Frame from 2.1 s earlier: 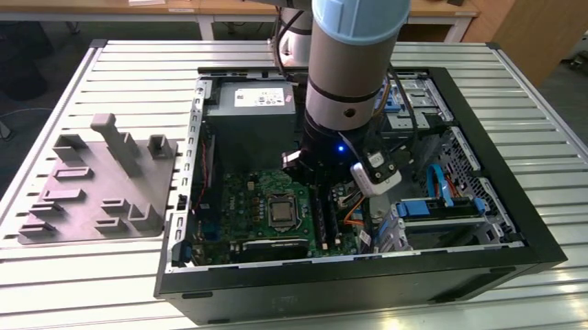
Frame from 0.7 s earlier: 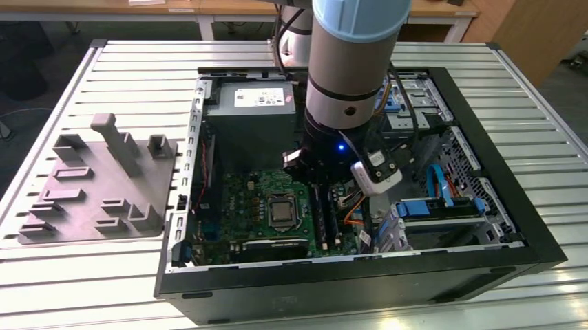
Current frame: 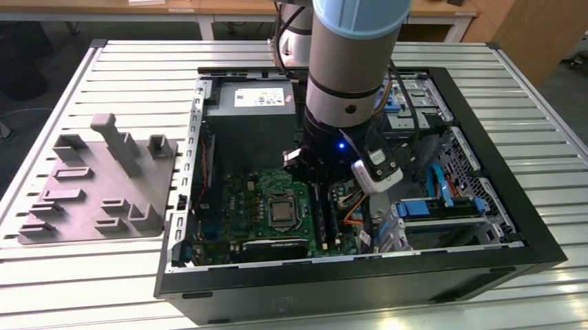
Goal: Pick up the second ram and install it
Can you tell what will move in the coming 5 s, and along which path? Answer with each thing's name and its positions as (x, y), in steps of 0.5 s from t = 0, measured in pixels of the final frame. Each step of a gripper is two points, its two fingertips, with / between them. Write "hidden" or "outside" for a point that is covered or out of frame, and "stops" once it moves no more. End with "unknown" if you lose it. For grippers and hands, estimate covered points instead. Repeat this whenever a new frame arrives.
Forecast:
gripper: (326, 197)/(326, 197) (326, 197)/(326, 197) (326, 193)/(325, 193) (325, 190)/(325, 190) (324, 186)/(324, 186) (323, 181)/(323, 181) stops

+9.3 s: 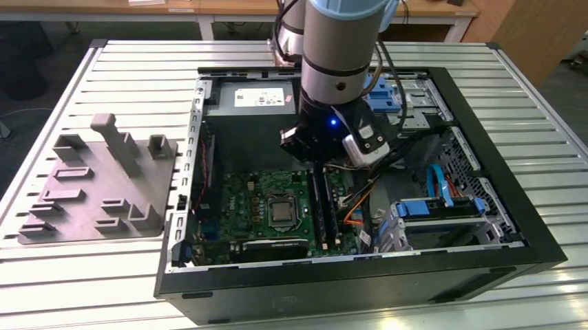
gripper: (321, 174)/(321, 174) (322, 173)/(322, 173) (322, 176)/(322, 176) (323, 182)/(323, 182) (323, 188)/(323, 188) (324, 196)/(324, 196) (325, 202)/(324, 202) (326, 208)/(325, 208) (326, 213)/(326, 213) stops

